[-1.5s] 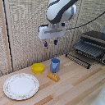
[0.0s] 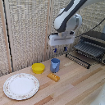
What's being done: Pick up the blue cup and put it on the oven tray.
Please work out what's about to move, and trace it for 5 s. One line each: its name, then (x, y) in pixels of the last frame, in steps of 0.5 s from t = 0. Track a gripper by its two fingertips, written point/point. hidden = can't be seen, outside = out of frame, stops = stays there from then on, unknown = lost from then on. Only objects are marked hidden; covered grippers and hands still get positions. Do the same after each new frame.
blue cup: (55, 65) (55, 65) (55, 65) (55, 65) (55, 65) (55, 62) (56, 52) (58, 42) (68, 35) (77, 35) (83, 39)
gripper: (65, 50)/(56, 51) (65, 56)/(57, 58) (66, 63)/(57, 64) (64, 65)/(55, 66) (60, 65)/(57, 65) (60, 61)/(59, 62) (61, 52)/(60, 52) (64, 42)/(63, 42) (73, 33)/(73, 33) (83, 34)/(82, 34) (89, 39)/(88, 39)

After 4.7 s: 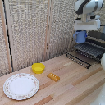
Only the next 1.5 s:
blue cup: (80, 37) (85, 41) (87, 45) (87, 45)
gripper: (85, 36)/(85, 36) (91, 41)/(90, 41) (93, 44)/(92, 44) (93, 43)/(90, 43)

